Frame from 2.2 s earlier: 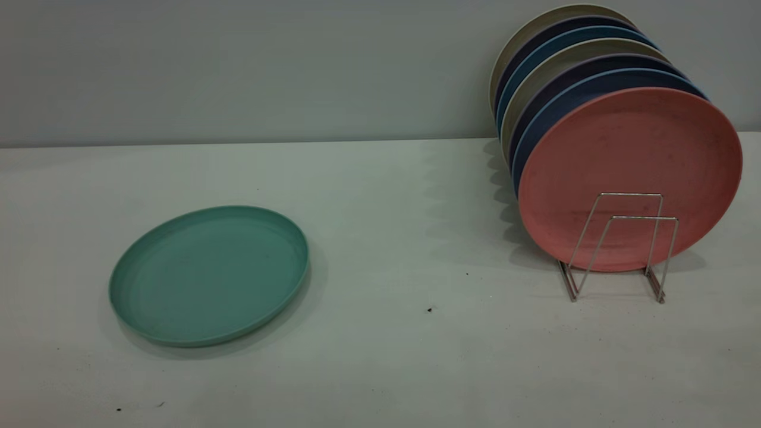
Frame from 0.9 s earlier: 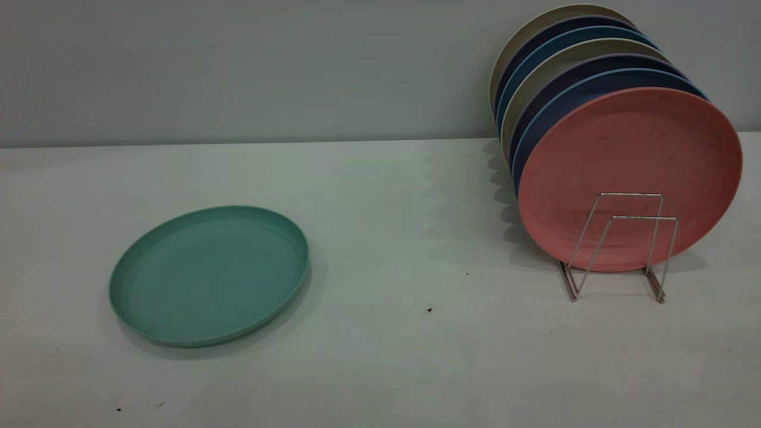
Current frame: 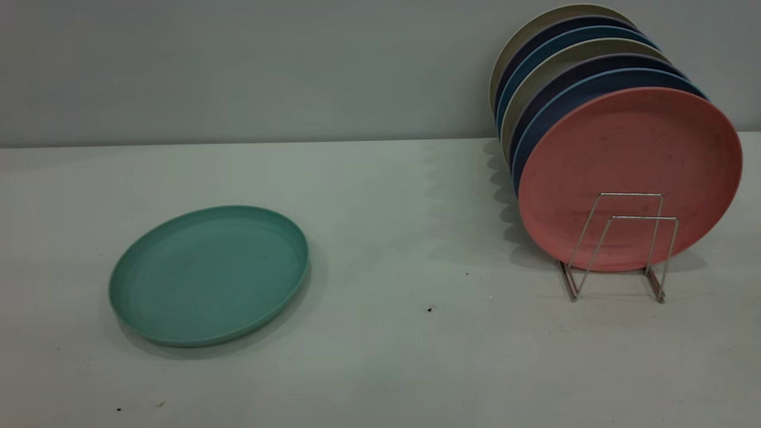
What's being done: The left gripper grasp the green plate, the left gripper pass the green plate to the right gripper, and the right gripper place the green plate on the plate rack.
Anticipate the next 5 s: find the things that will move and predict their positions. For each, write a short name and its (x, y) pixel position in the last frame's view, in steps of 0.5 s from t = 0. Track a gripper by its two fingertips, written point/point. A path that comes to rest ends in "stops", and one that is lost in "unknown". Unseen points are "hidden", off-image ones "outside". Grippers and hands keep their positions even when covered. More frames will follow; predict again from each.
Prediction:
green plate: (209, 275) (209, 275) (209, 275) (209, 275) (209, 275) (214, 275) (238, 277) (276, 279) (315, 281) (341, 264) (357, 245)
robot's left gripper: outside outside outside/(10, 206) (48, 274)/(95, 267) (96, 284)/(137, 275) (132, 289)/(153, 283) (147, 269)/(150, 268) (204, 209)/(205, 208) (262, 238)/(263, 237) (275, 222)/(275, 222) (286, 209)/(287, 209)
robot's right gripper: outside (703, 23)/(747, 32) (411, 172)/(457, 167) (372, 219)/(420, 210) (372, 218)/(420, 209) (372, 216)/(420, 208) (432, 184)/(479, 190) (452, 212)/(493, 224) (406, 185)/(441, 198) (416, 197)/(449, 206) (431, 201)/(437, 203)

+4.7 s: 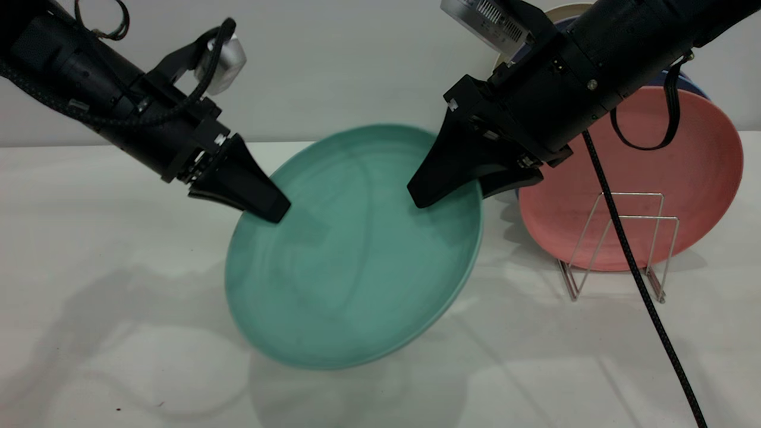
green plate: (353, 246) (364, 243) (457, 200) (543, 103) (615, 71) (631, 89) (626, 91) (644, 107) (638, 153) (635, 183) (636, 204)
robot's left gripper: (281, 215)/(282, 215) (288, 207)/(293, 204) (253, 135)/(269, 115) (198, 67)/(212, 48) (198, 67)/(212, 48) (198, 68)/(211, 49) (197, 69)/(211, 50) (197, 69)/(211, 50) (197, 69)/(211, 50) (197, 68)/(211, 50) (167, 31)/(182, 10)
robot's right gripper: (417, 194)/(442, 202) (429, 202)/(435, 204) (500, 182)/(505, 183) (577, 10)/(577, 3) outside (667, 34)/(667, 26) (659, 23)/(660, 16) (685, 46)/(686, 38) (667, 108)/(668, 100) (655, 114)/(658, 78) outside

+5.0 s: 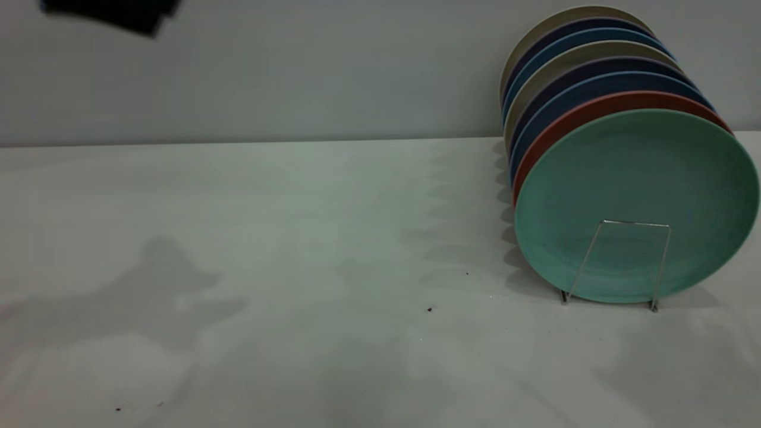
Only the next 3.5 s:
robot's left gripper: (156, 19)/outside outside outside outside outside outside outside unknown

